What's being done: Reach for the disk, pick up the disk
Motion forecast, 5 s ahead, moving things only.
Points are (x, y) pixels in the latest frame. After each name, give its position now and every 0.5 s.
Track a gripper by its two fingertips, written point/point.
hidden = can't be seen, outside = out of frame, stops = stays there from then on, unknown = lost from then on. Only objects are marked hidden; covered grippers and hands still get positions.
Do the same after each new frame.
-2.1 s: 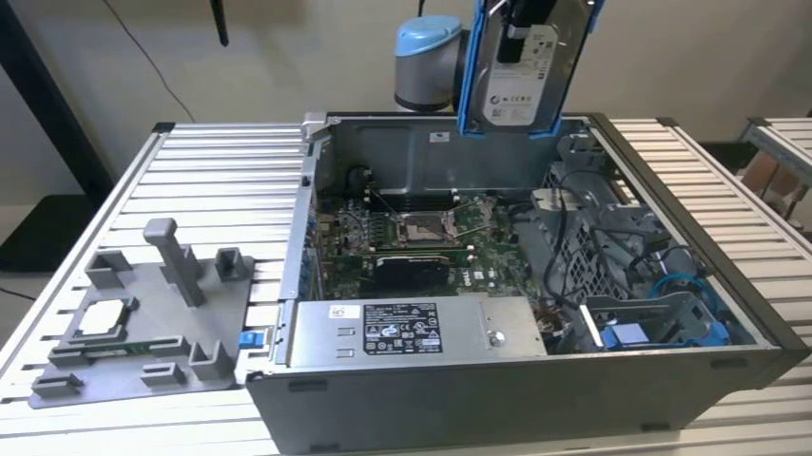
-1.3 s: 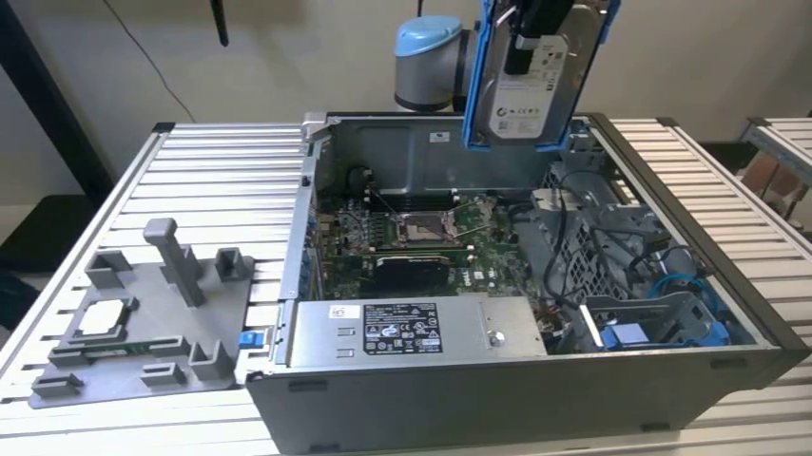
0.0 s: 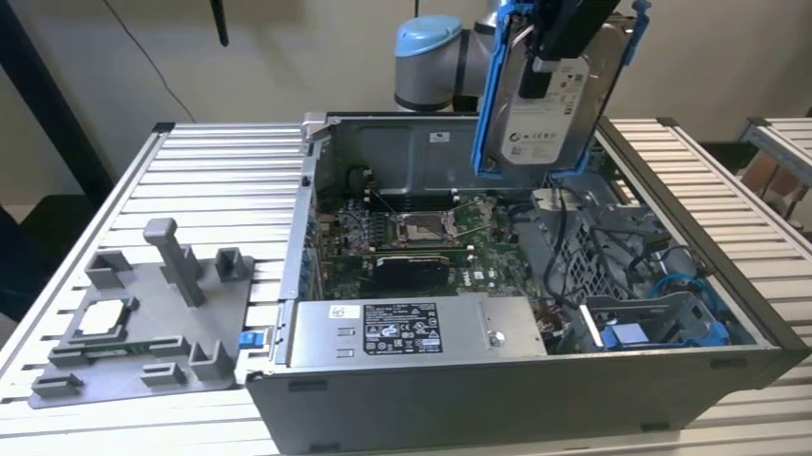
hard disk in blue caddy: (554, 91) (563, 102) (572, 114) (582, 127) (593, 140) (605, 154) (616, 167) (619, 171) (620, 172) stops
gripper: (522, 90)/(522, 90) (529, 101)/(529, 101) (537, 113)/(537, 113) (546, 126)/(546, 126) (556, 142)/(556, 142) (566, 158)/(566, 158) (573, 170)/(573, 170) (575, 173)/(575, 173) stops

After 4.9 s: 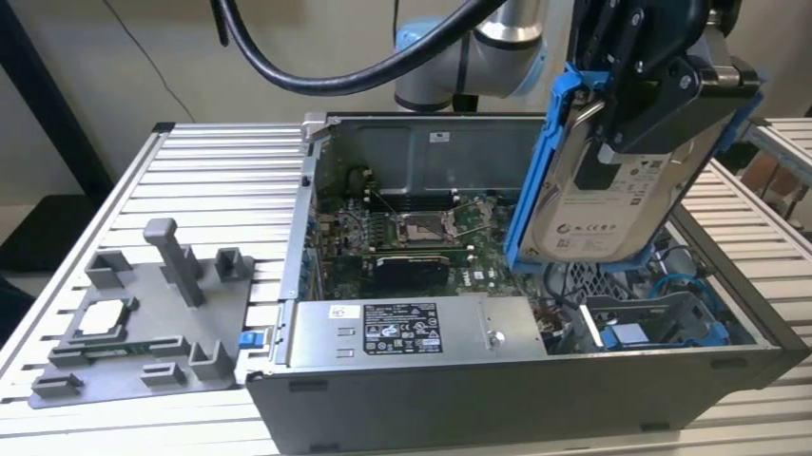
hard disk in blue caddy: (623, 174) (635, 174) (645, 174) (653, 174) (670, 174) (687, 174) (712, 175) (732, 177) (752, 180) (765, 185) (772, 193)
gripper: (578, 174)/(578, 174) (589, 175)/(589, 175) (599, 174)/(599, 174) (606, 174)/(606, 174) (617, 174)/(617, 174) (635, 174)/(635, 174) (655, 175)/(655, 175) (675, 177)/(675, 177) (696, 180)/(696, 180) (710, 186)/(710, 186) (715, 192)/(715, 192)

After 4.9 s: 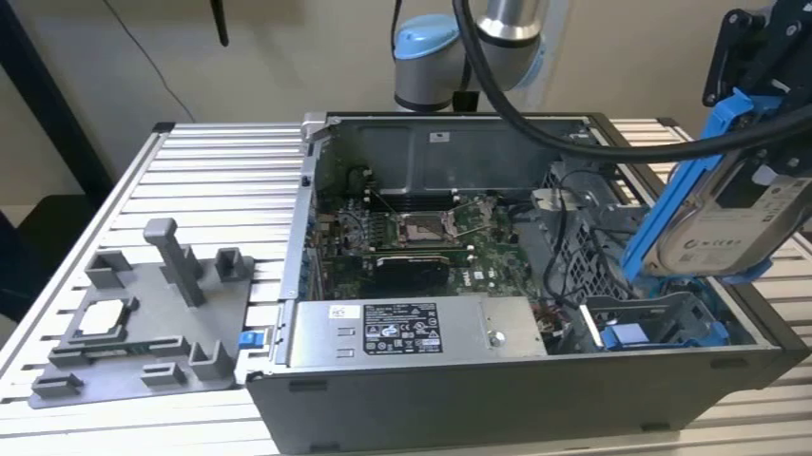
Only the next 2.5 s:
hard disk in blue caddy: (773, 191) (770, 198) (766, 206) (760, 213) (752, 220) (747, 224)
gripper: (715, 191)/(715, 191) (713, 198)/(713, 198) (709, 205)/(709, 205) (703, 212)/(703, 212) (696, 218)/(696, 218) (691, 223)/(691, 223)

